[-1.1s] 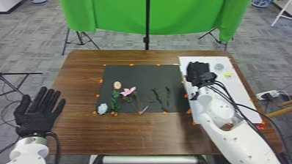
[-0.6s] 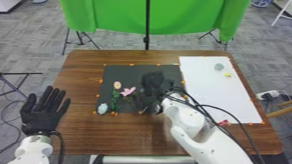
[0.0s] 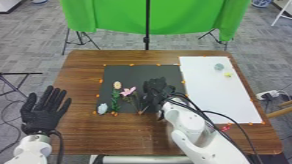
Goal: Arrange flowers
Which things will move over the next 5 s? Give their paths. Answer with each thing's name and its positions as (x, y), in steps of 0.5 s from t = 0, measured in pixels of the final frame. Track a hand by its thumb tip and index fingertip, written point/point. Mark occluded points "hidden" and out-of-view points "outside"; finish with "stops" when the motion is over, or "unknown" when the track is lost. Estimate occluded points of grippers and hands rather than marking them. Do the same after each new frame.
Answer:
yellow flower head: (228, 75) (228, 75) hidden hidden hidden hidden hidden hidden hidden hidden (167, 90)
left robot hand: (33, 94)/(51, 87) (32, 92)/(51, 84) (33, 92)/(51, 84) (33, 92)/(51, 84) (33, 92)/(51, 85) (35, 92)/(52, 85) (35, 91)/(52, 84) (35, 91)/(52, 85) (36, 91)/(53, 84) (38, 91)/(54, 83) (40, 90)/(56, 82)
right robot hand: (147, 99)/(145, 93) (184, 71)/(185, 57) (197, 73)/(199, 63) (211, 75)/(214, 69) (210, 78)/(212, 74) (162, 81)/(160, 76) (163, 91)/(163, 86) (157, 90)/(162, 78) (172, 85)/(177, 74) (193, 79)/(197, 70) (214, 73)/(216, 67)

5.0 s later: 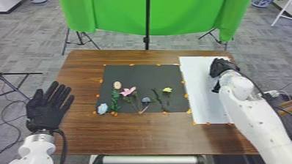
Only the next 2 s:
left robot hand: (40, 90)/(56, 82) (41, 91)/(57, 84) (43, 90)/(59, 83) (45, 91)/(60, 84) (26, 85)/(42, 77)
right robot hand: (214, 73)/(216, 67) (191, 81)/(190, 76) (175, 99)/(174, 93) (172, 88)/(173, 82) (195, 70)/(196, 54)

